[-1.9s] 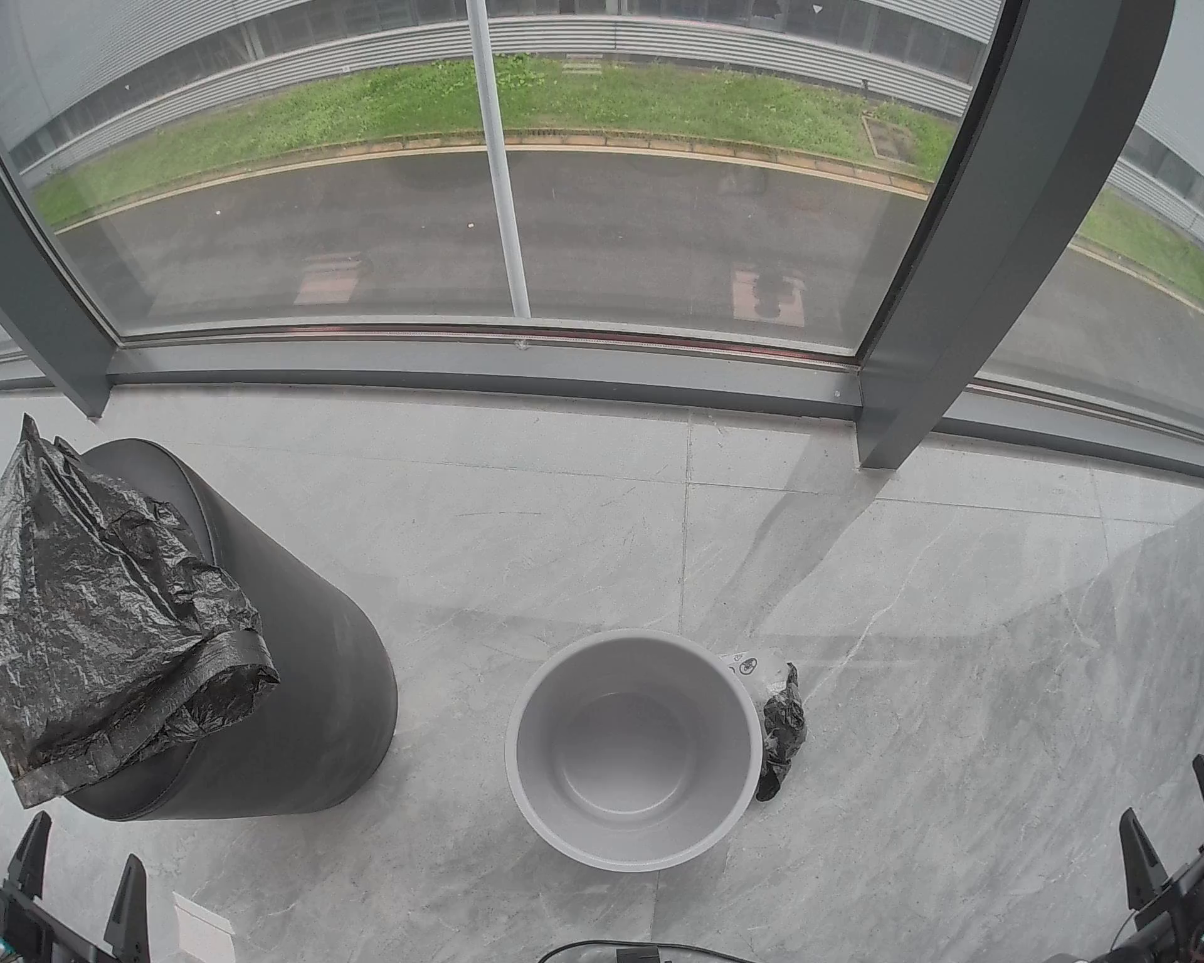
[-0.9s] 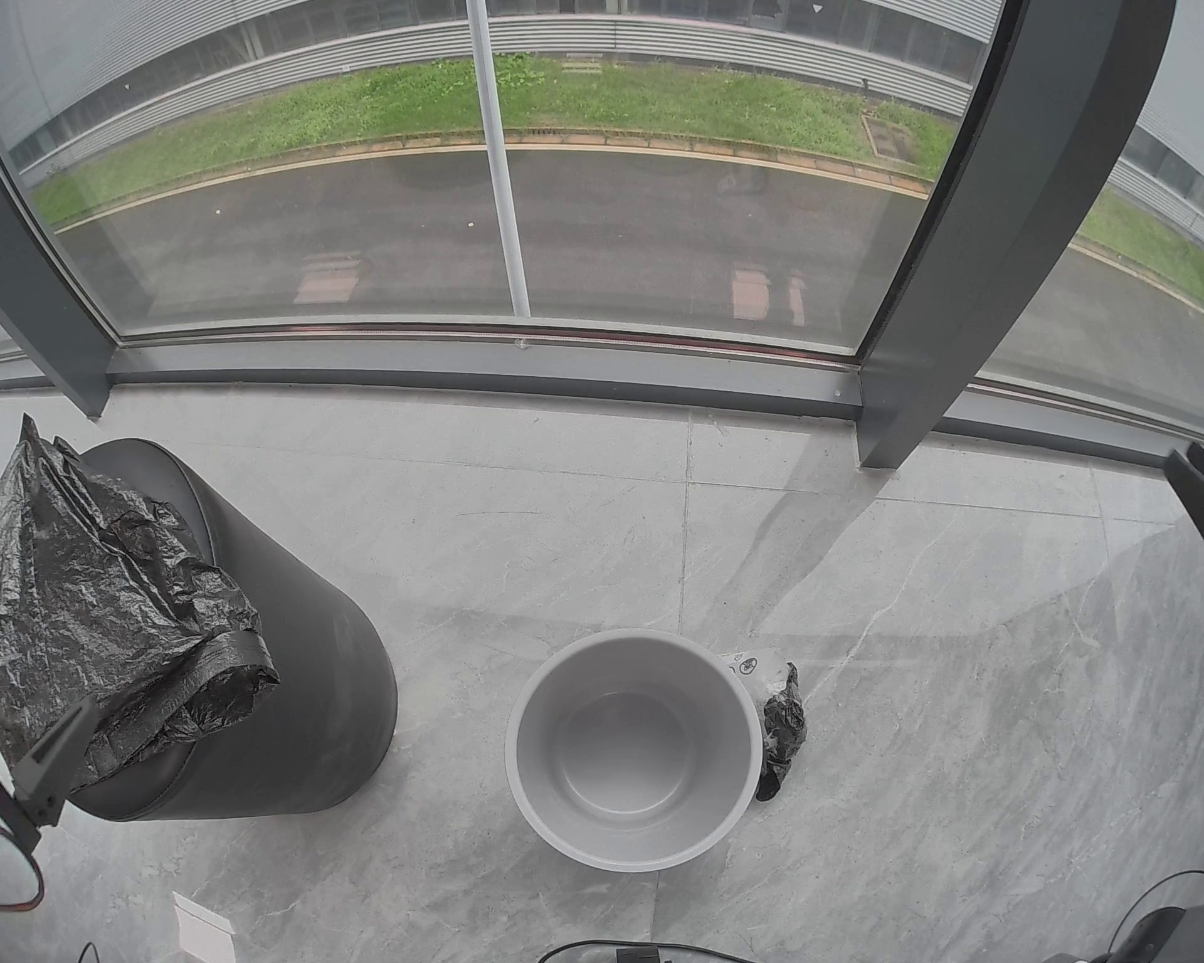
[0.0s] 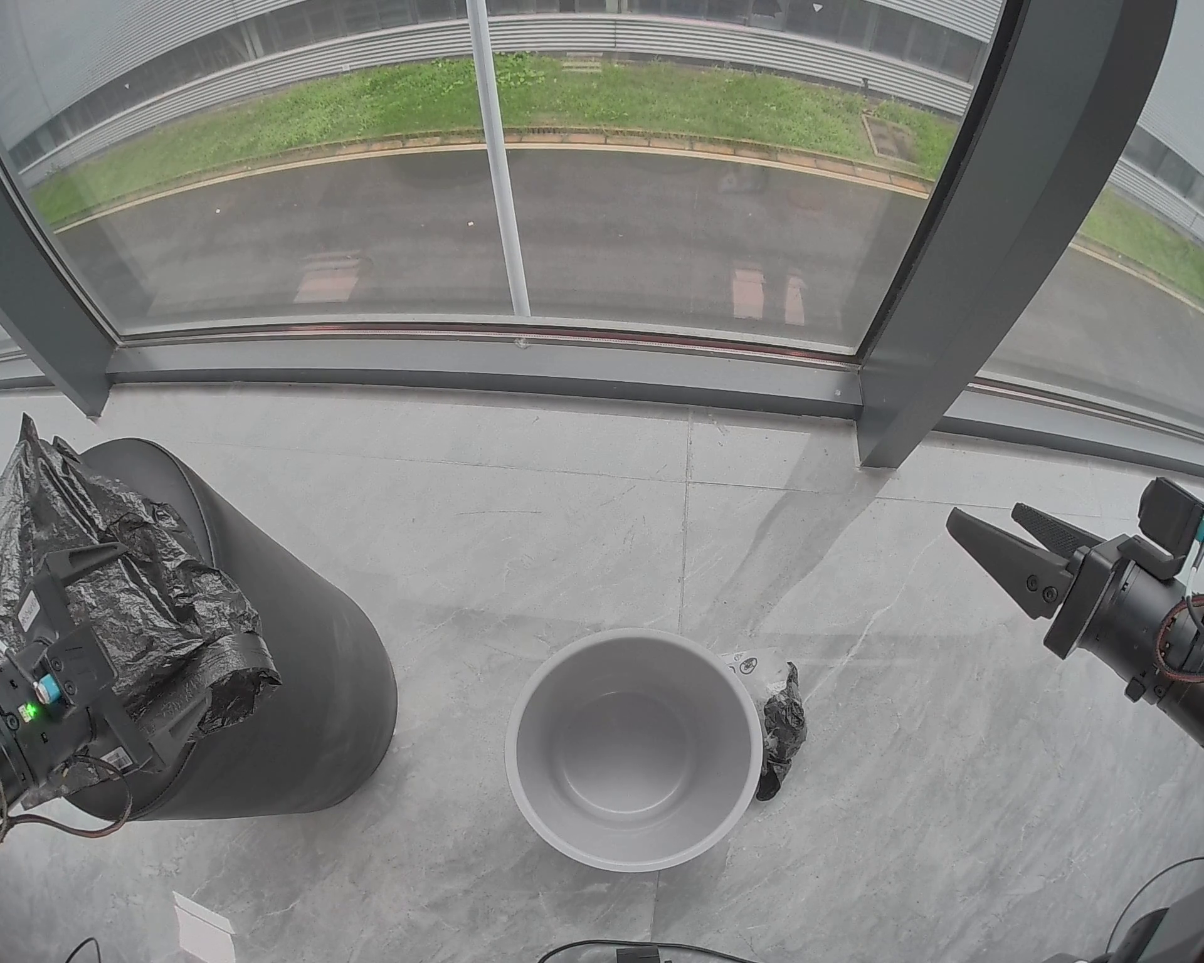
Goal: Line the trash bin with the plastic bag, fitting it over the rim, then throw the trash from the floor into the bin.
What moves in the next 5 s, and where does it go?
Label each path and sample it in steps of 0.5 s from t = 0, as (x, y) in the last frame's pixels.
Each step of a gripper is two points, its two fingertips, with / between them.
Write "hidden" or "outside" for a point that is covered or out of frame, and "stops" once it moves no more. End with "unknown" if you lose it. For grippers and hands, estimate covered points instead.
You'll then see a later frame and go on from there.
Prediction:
black plastic bag: (117, 621) (117, 621) (117, 621) (115, 618) (105, 610) (109, 563) (128, 493) (231, 409) (335, 325) (354, 297) (327, 310)
robot's left gripper: (133, 559)/(210, 693) (152, 541)/(228, 666) (166, 560)/(240, 684) (173, 536)/(249, 657) (207, 590)/(211, 595) (175, 444)/(180, 444) (171, 236)/(174, 232) (268, 92)/(270, 84) (340, 52)/(341, 44) (319, 11)/(319, 1) (297, 38)/(297, 27)
robot's right gripper: (960, 517)/(1019, 512) (944, 529)/(1007, 523) (940, 532)/(1004, 527) (940, 532)/(1004, 527) (949, 519)/(1010, 516) (952, 499)/(1013, 495) (811, 514)/(899, 486) (583, 595)/(722, 536) (504, 603)/(647, 549) (465, 588)/(603, 543) (450, 549)/(582, 509)

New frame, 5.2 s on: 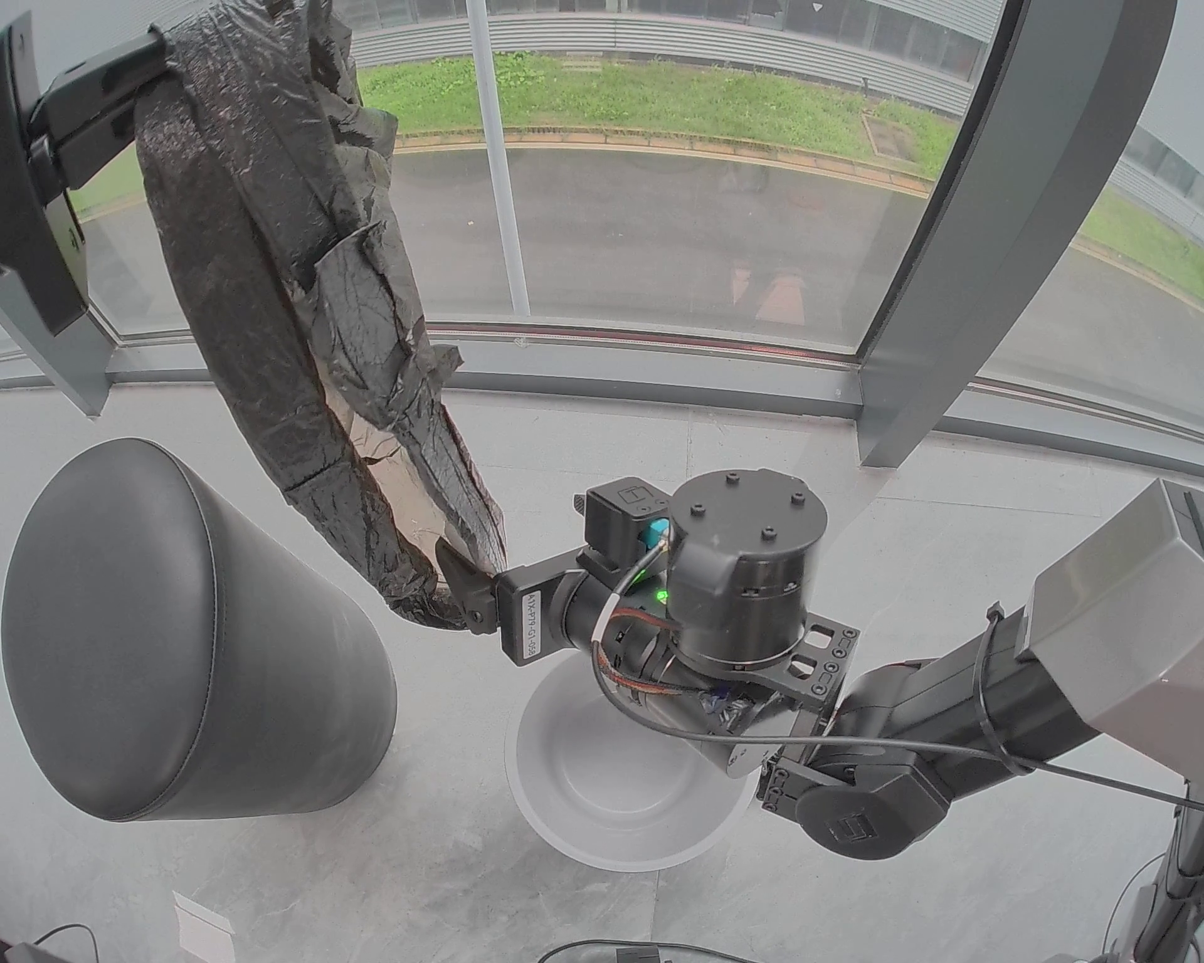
black plastic bag: (320, 316) (297, 323) (324, 339) (461, 589) (554, 734) (599, 796) (644, 847) (684, 850) (675, 846) (662, 824) (649, 793)
robot's left gripper: (284, 33)/(284, 22) (251, 43)/(250, 31) (245, 54)/(244, 43) (279, 421)/(280, 418) (284, 768)/(281, 769) (309, 929)/(305, 931) (411, 880)/(408, 881) (502, 868)/(501, 868) (523, 876)/(523, 876) (550, 843)/(550, 842) (545, 788)/(546, 787)
robot's right gripper: (446, 544)/(576, 504) (486, 542)/(522, 530) (519, 605)/(525, 602) (704, 736)/(709, 731) (833, 726)/(834, 723) (832, 852)/(834, 850) (904, 881)/(905, 879) (894, 873)/(896, 872) (834, 865)/(837, 865) (795, 829)/(798, 829) (766, 795)/(768, 795)

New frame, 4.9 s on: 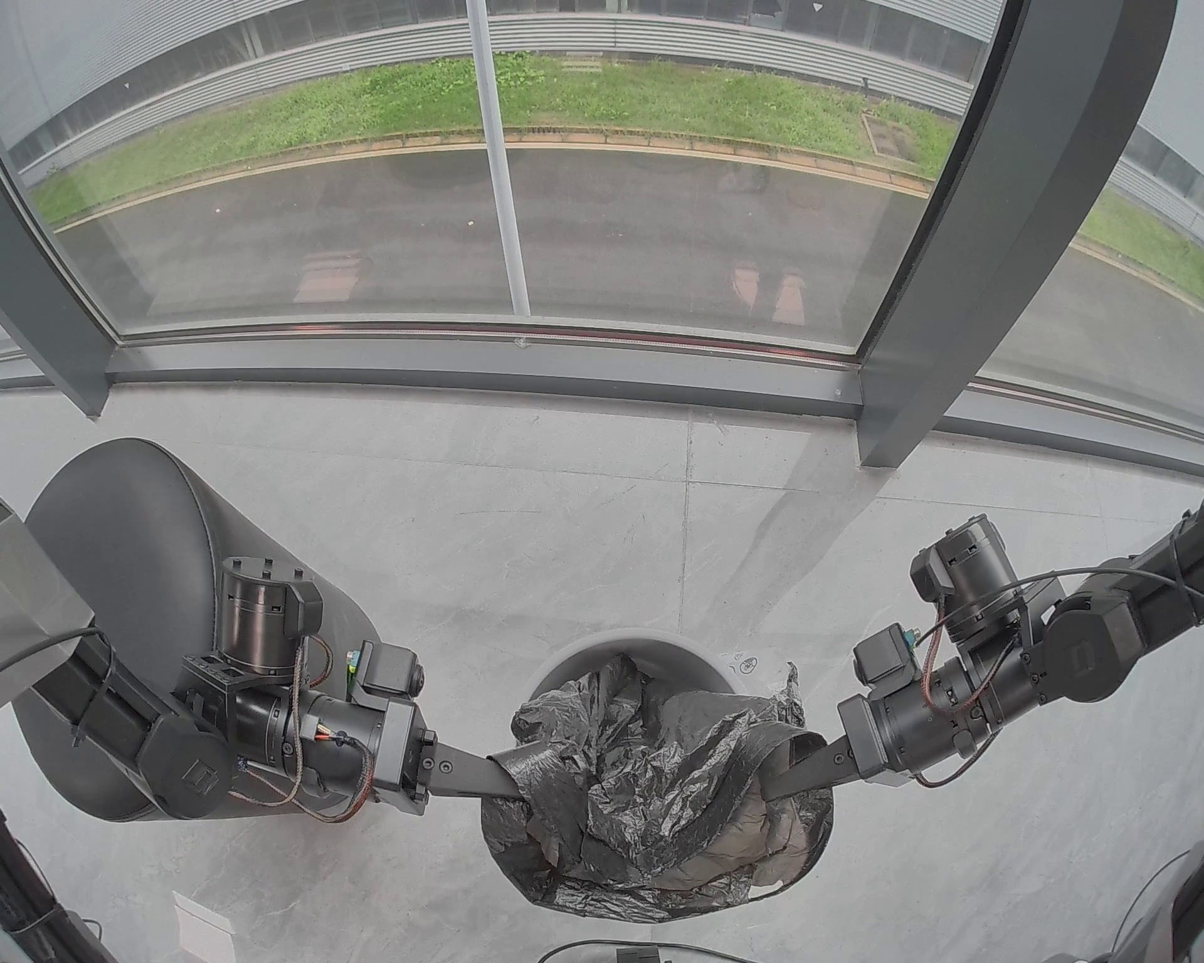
black plastic bag: (653, 794) (636, 790) (602, 782) (606, 784) (614, 790) (623, 796) (617, 796) stops
robot's left gripper: (551, 797)/(551, 796) (532, 769)/(533, 768) (508, 736)/(509, 734) (508, 744)/(508, 742) (528, 792)/(528, 790) (536, 816)/(537, 814) (541, 824)/(541, 822) (540, 811)/(541, 809) (540, 795)/(541, 794) stops
robot's right gripper: (769, 794)/(771, 794) (744, 794)/(747, 794) (695, 762)/(698, 762) (709, 776)/(712, 775) (730, 801)/(733, 800) (746, 818)/(749, 817) (716, 838)/(782, 815) (725, 796)/(797, 761) (654, 836)/(730, 761) (684, 860)/(749, 776) (687, 867)/(744, 776)

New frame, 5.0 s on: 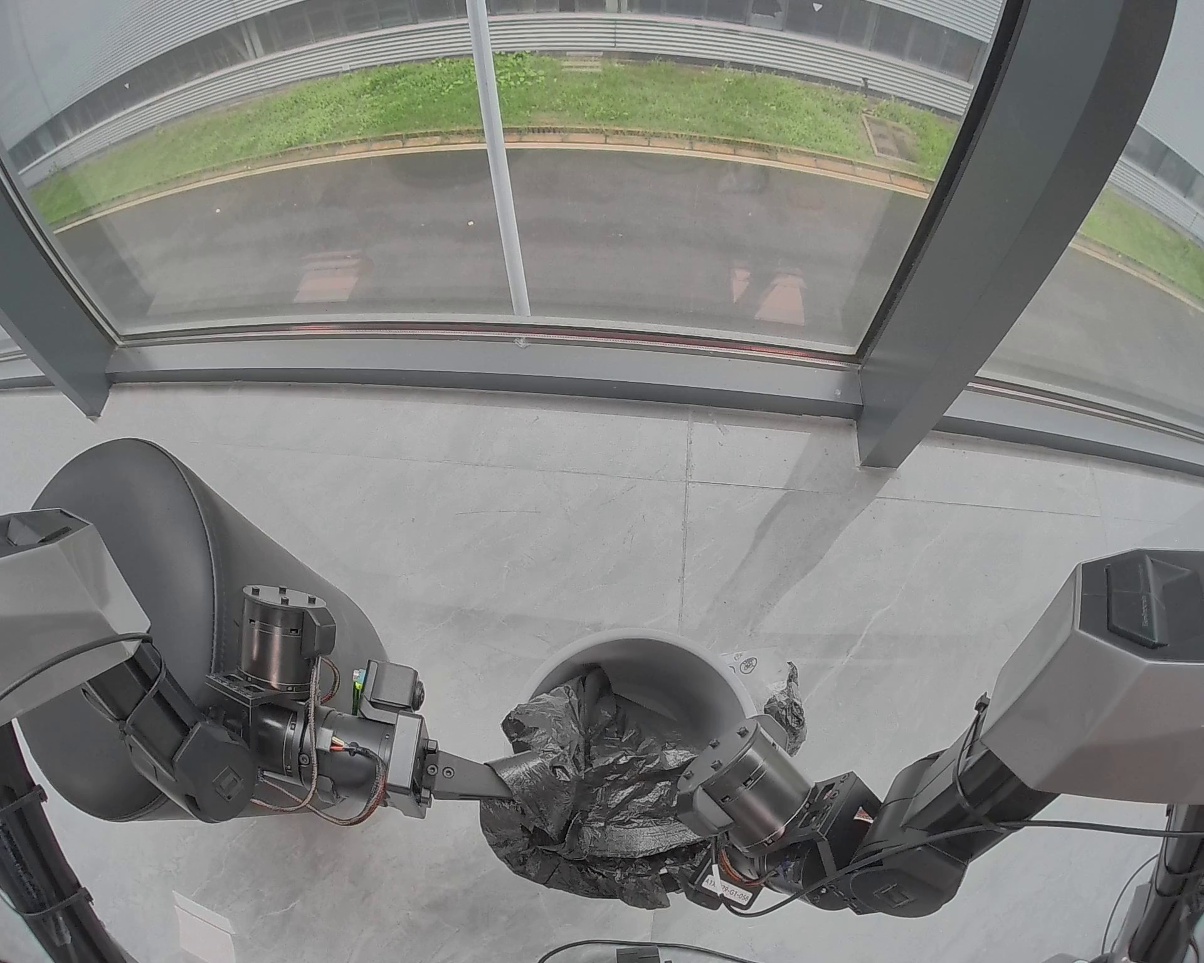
black plastic bag: (611, 796) (611, 796) (613, 796) (616, 790) (625, 788) (638, 790) (651, 792) (643, 784) (636, 775) (633, 768) (630, 762)
robot's left gripper: (541, 797)/(541, 796) (540, 799)/(541, 798) (541, 800)/(541, 799) (538, 787)/(539, 786) (519, 733)/(522, 732) (559, 757)/(562, 756) (552, 807)/(556, 807) (541, 775)/(544, 774) (532, 751)/(535, 750) (524, 717)/(528, 716) (526, 719)/(529, 718)
robot's right gripper: (687, 867)/(744, 776) (660, 847)/(712, 762) (694, 798)/(696, 795) (716, 745)/(719, 741) (727, 661)/(731, 659) (770, 712)/(774, 710) (800, 756)/(804, 754) (781, 728)/(785, 727) (780, 698)/(784, 696) (755, 673)/(759, 672) (753, 660)/(780, 650)

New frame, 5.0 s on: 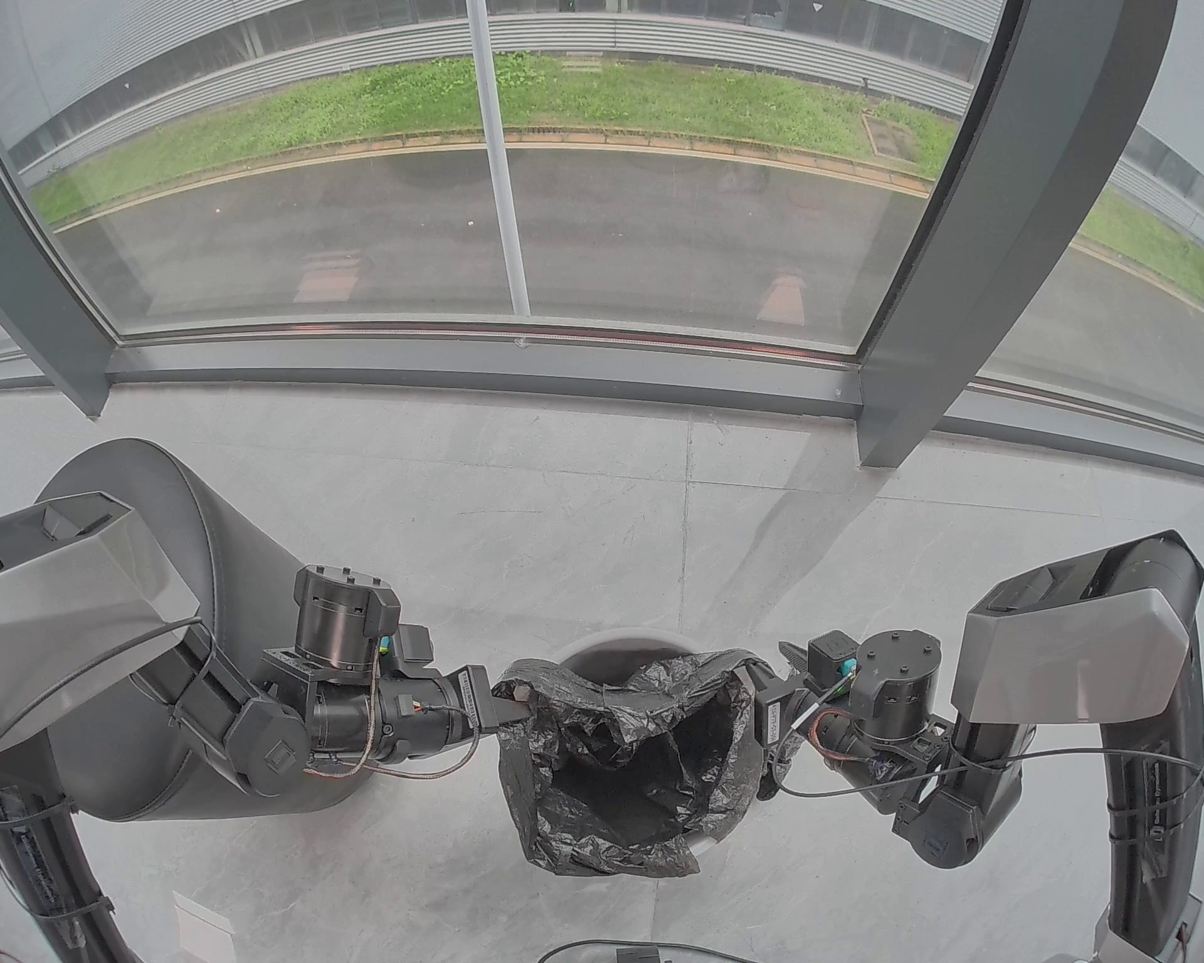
black plastic bag: (630, 762) (628, 762) (628, 764) (626, 764) (626, 764) (626, 764) (625, 750) (629, 736) stops
robot's left gripper: (526, 719)/(529, 718) (525, 719)/(528, 718) (523, 716)/(526, 715) (523, 711)/(526, 710) (523, 711)/(526, 710) (523, 711)/(526, 710) (520, 712)/(524, 711) (521, 702)/(524, 701) (516, 693)/(519, 691) (511, 693)/(514, 692) (505, 688)/(532, 687)
robot's right gripper: (753, 660)/(780, 650) (728, 671)/(816, 636) (693, 712)/(782, 650) (626, 750)/(707, 676) (596, 740)/(675, 670) (636, 702)/(642, 697) (664, 653)/(668, 650) (659, 612)/(663, 609) stops

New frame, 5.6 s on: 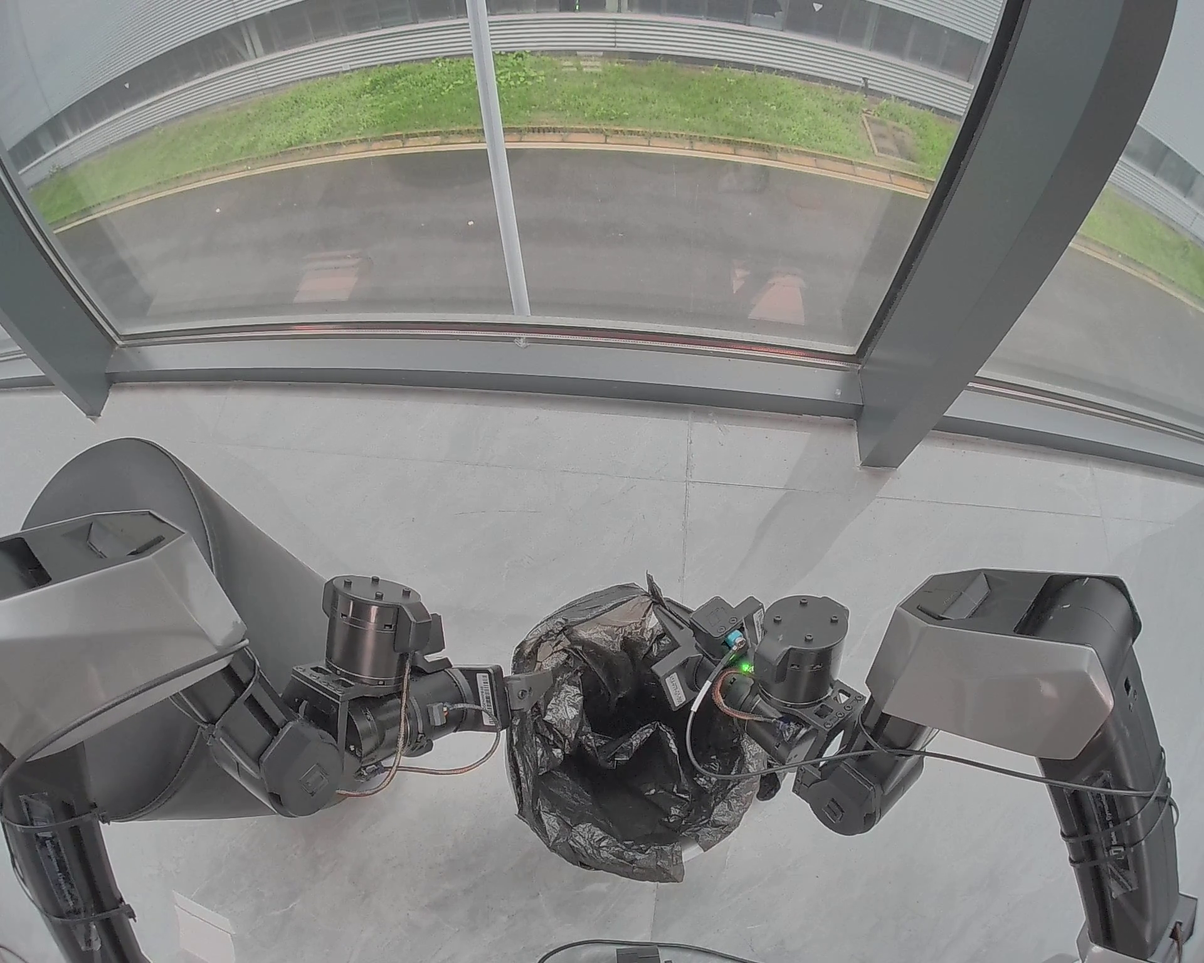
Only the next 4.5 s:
robot's left gripper: (462, 683)/(548, 684) (441, 672)/(528, 670) (419, 683)/(508, 681) (404, 708)/(492, 707) (416, 710)/(502, 709) (422, 724)/(507, 723) (443, 733)/(525, 731) (442, 729)/(525, 728) (443, 713)/(526, 711) (442, 704)/(527, 703)
robot's right gripper: (659, 607)/(663, 604) (659, 608)/(662, 605) (656, 608)/(660, 606) (657, 609)/(661, 606) (658, 608)/(661, 605) (658, 606)/(662, 604) (654, 609)/(677, 594) (625, 611)/(711, 559) (638, 591)/(727, 545) (640, 590)/(730, 544)

